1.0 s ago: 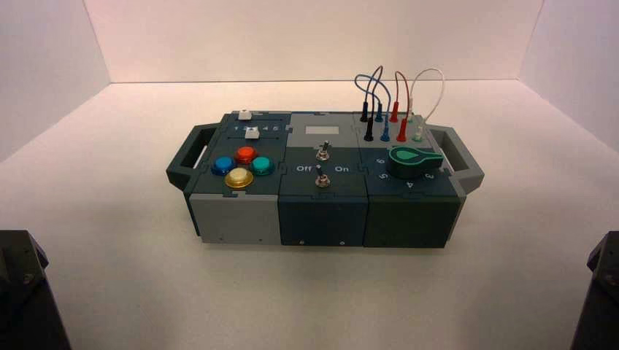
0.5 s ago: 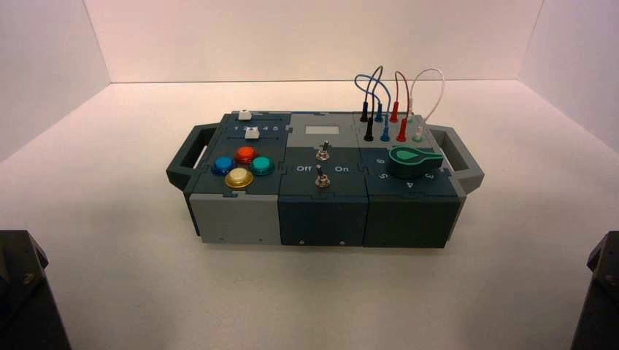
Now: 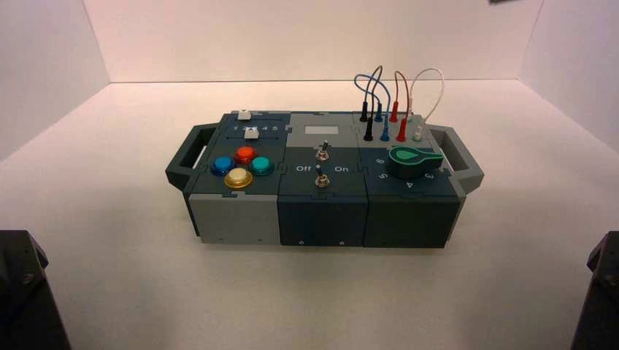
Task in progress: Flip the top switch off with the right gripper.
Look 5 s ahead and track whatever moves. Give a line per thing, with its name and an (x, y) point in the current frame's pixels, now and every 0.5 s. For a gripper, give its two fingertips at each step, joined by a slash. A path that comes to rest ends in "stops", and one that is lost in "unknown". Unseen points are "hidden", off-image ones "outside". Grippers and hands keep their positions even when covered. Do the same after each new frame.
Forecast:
left gripper: outside (103, 66)/(109, 63) (135, 93)/(141, 91) (167, 121)/(172, 120) (199, 148)/(204, 148) stops
right gripper: (488, 2)/(492, 4) (436, 45)/(440, 50) (412, 67)/(416, 72) (389, 89)/(392, 93) (365, 111)/(368, 114) (345, 125)/(349, 128) (348, 143)/(352, 146) (346, 151)/(350, 153) (340, 152)/(343, 154) (333, 152)/(337, 155) (329, 155)/(333, 157)

